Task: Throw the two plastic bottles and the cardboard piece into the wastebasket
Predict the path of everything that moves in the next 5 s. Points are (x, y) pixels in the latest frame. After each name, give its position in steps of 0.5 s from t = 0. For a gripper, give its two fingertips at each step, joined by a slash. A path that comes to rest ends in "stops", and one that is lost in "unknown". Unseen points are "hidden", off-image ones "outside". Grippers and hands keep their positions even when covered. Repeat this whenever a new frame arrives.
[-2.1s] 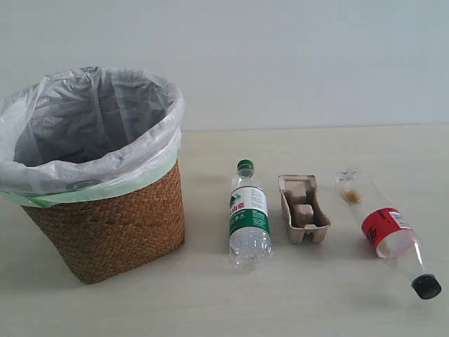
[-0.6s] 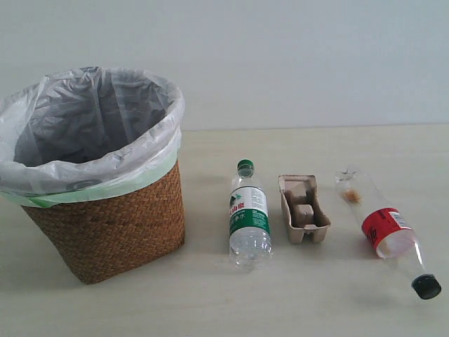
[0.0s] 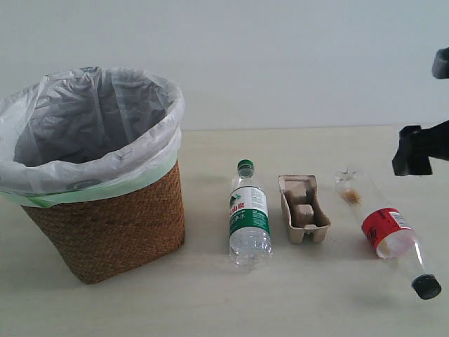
clear bottle with red label and black cap: (384, 229) (386, 229) (389, 229) (394, 215) (403, 173) hidden (128, 67) (81, 149) (85, 152) (88, 155) (91, 156)
robot's right gripper: (400, 166)/outside (353, 210)/(414, 198) (355, 222)/(408, 207) (368, 225)/(401, 217) (419, 122)/outside (335, 99)/(374, 104) outside/(151, 25) (137, 47)/(206, 69) (235, 134)/(300, 124) (229, 216)/(286, 204) (221, 223)/(273, 214)

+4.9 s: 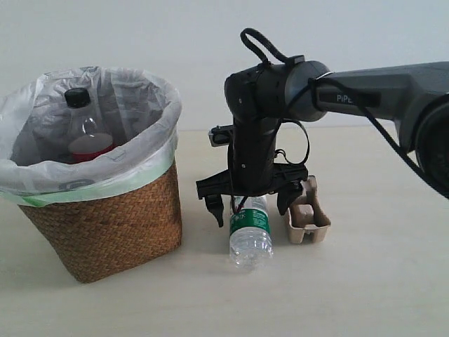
clear bottle with red label and black cap: (92, 155) (89, 157) (88, 157) (88, 158) (73, 160) (62, 163) stops
clear water bottle with green label: (249, 215) (250, 217) (267, 150) (279, 94) hidden hidden hidden hidden hidden hidden hidden
brown molded cardboard piece: (304, 209) (304, 209) (304, 209) (304, 209) (304, 209) (304, 209) (304, 209) (304, 209) (303, 206) (305, 173) (326, 63)
robot's right gripper: (222, 222)/(276, 212) (229, 227)/(263, 221) (245, 166)/(281, 158) (320, 52)/(367, 36) (80, 8)/(154, 48) (161, 83)/(226, 90) (251, 146)/(311, 132) (290, 211)/(348, 201) (280, 236)/(322, 229) (281, 195)/(310, 190) (304, 81)/(341, 78)

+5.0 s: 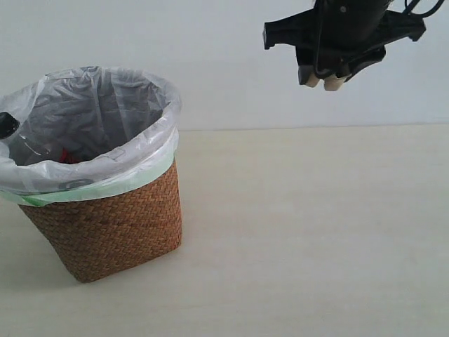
brown molded cardboard piece: (326, 63) (203, 81) (105, 150) hidden hidden hidden hidden hidden hidden hidden hidden
robot's right gripper: (304, 81)/(341, 78) (159, 81)/(193, 94) outside/(109, 48) (152, 52)/(167, 55) (226, 86)/(227, 86) (334, 84)/(335, 84) outside outside stops

